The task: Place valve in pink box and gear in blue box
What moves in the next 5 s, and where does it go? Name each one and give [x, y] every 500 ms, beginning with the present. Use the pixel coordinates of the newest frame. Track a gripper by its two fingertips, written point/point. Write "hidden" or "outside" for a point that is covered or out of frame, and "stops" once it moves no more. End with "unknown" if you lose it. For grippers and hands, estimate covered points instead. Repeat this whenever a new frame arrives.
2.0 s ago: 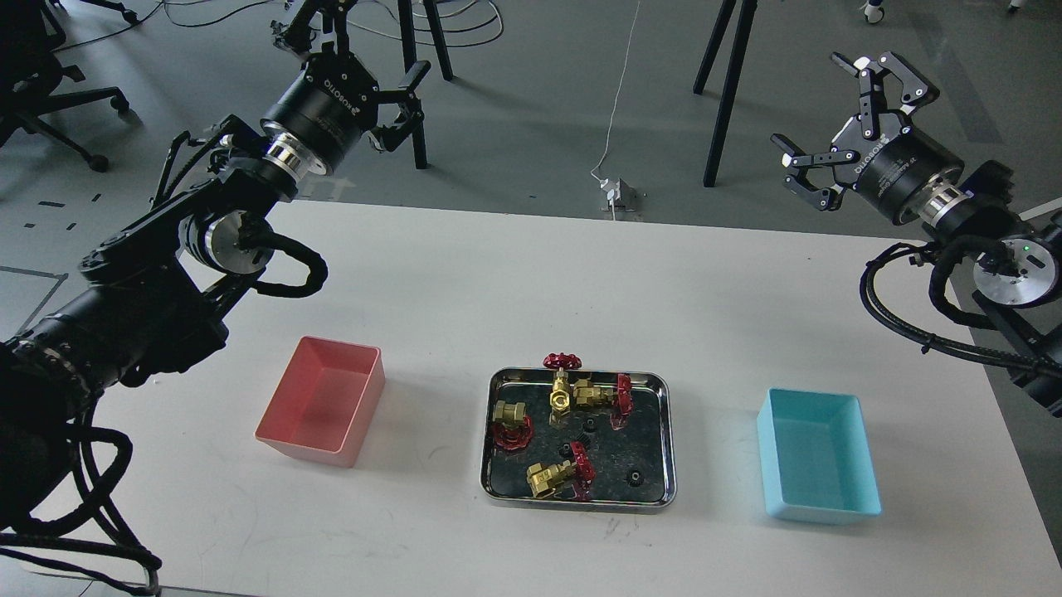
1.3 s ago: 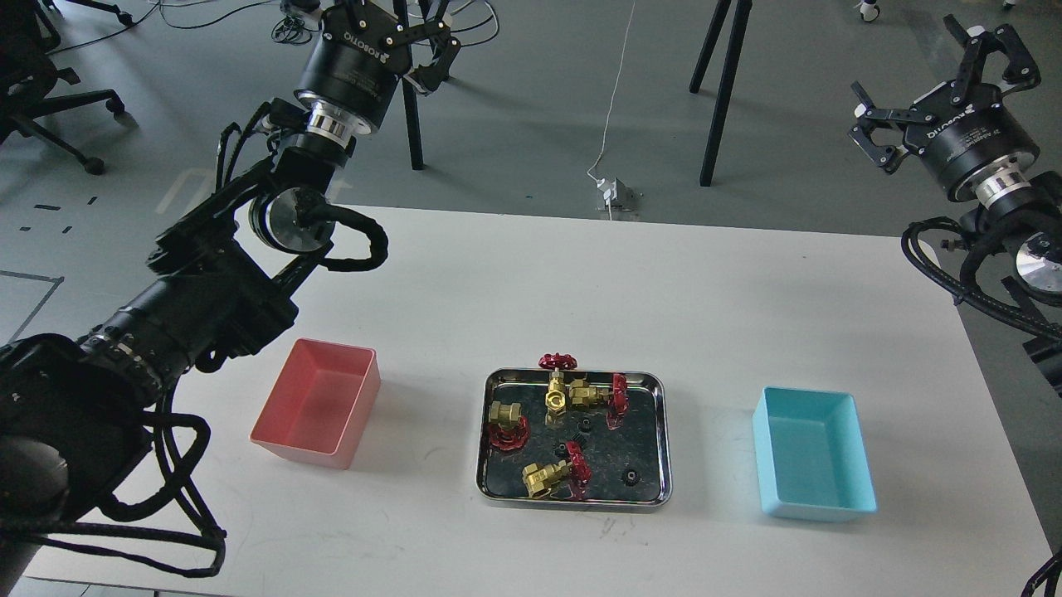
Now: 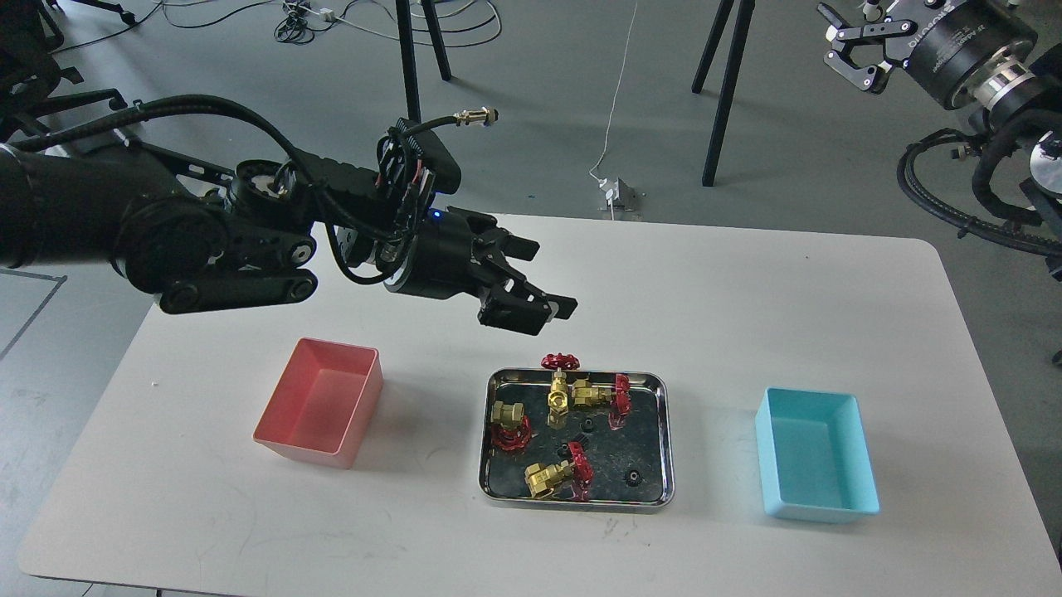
brass valve with red handwheel: [511, 426] [511, 426] [511, 426] [511, 426] [511, 425] [511, 424] [511, 423] [507, 401] [458, 374] [379, 353] [330, 369]
robot's left gripper: [546, 317]/[509, 269] [501, 382]/[468, 336] [510, 403]/[479, 355] [507, 424]/[478, 375] [508, 436]/[484, 394] [506, 427]/[492, 401] [501, 428]/[493, 412] [495, 405]/[489, 391] [465, 362]/[457, 350] [363, 321]/[352, 310] [305, 383]/[294, 374]
robot's right gripper: outside/[821, 2] outside outside/[810, 8] outside/[805, 21] outside/[794, 31] outside/[794, 41] outside/[794, 47] outside/[794, 51] outside/[789, 48] outside outside

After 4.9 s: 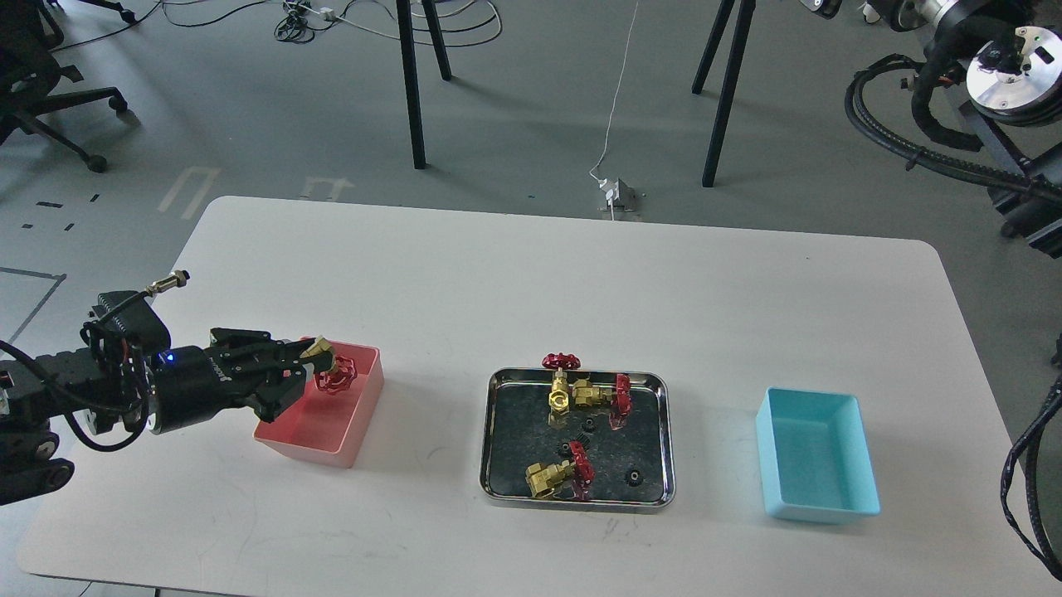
brass valve with red handwheel: [330, 365] [330, 379] [330, 394] [330, 405] stops
robot's left gripper: [313, 369]/[302, 359] [302, 397]/[289, 387] [320, 410]/[291, 384] [311, 182]/[275, 183] outside/[403, 47] outside/[481, 70] [432, 1]/[483, 82] [435, 22]/[486, 102] [447, 32]/[498, 111] [447, 38]/[497, 116] [445, 43]/[496, 120]
robot's right gripper: outside outside outside outside/[724, 58] [622, 217]/[678, 188] [621, 415]/[652, 366] [600, 462]/[621, 421] [627, 475]/[646, 439] [628, 489]/[646, 454] [626, 485]/[645, 452] [616, 488]/[634, 457]

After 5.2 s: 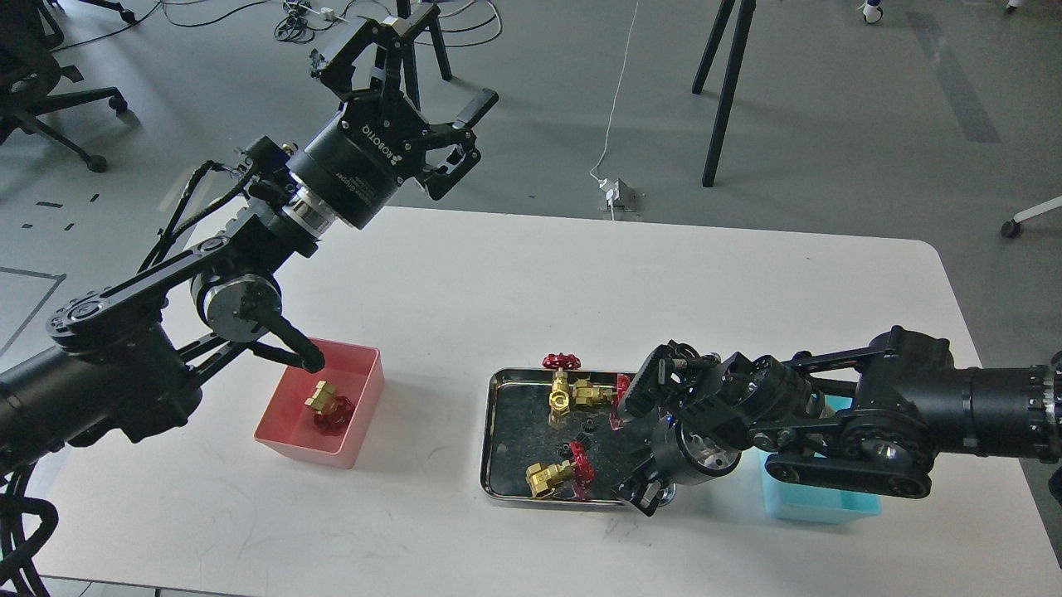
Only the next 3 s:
robot's left gripper: [445, 43]/[495, 121] [443, 50]/[493, 126] [444, 51]/[494, 127] [453, 52]/[503, 128] [460, 49]/[512, 125] [463, 49]/[514, 125] [406, 8]/[458, 86]
robot's right gripper: [616, 491]/[632, 462] [614, 492]/[628, 468] [620, 487]/[624, 478] [631, 402]/[635, 397] [800, 393]/[804, 388] [784, 413]/[833, 367] [812, 213]/[865, 236]

